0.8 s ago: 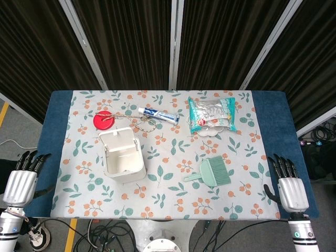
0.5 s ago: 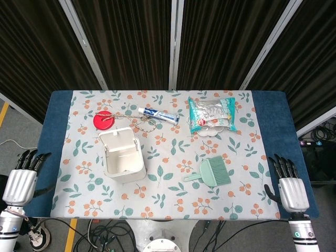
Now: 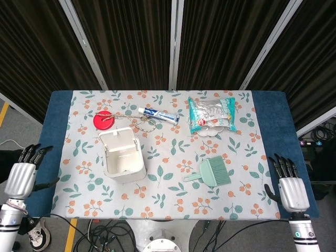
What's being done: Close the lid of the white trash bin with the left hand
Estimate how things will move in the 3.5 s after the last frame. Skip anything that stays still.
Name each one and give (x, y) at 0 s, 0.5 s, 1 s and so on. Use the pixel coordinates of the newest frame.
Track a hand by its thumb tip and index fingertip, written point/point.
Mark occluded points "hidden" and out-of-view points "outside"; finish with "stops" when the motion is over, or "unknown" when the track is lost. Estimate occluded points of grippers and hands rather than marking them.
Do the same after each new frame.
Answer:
white trash bin lid: (118, 139) (118, 139) (118, 139) (119, 145) (121, 152) (123, 155) stops
left robot hand: (59, 178)/(53, 146) (74, 154)/(78, 132) (92, 149)/(101, 130) (104, 164)/(116, 142) (109, 181)/(119, 154) (112, 192)/(121, 160) (114, 194)/(123, 163) (100, 185)/(103, 152)

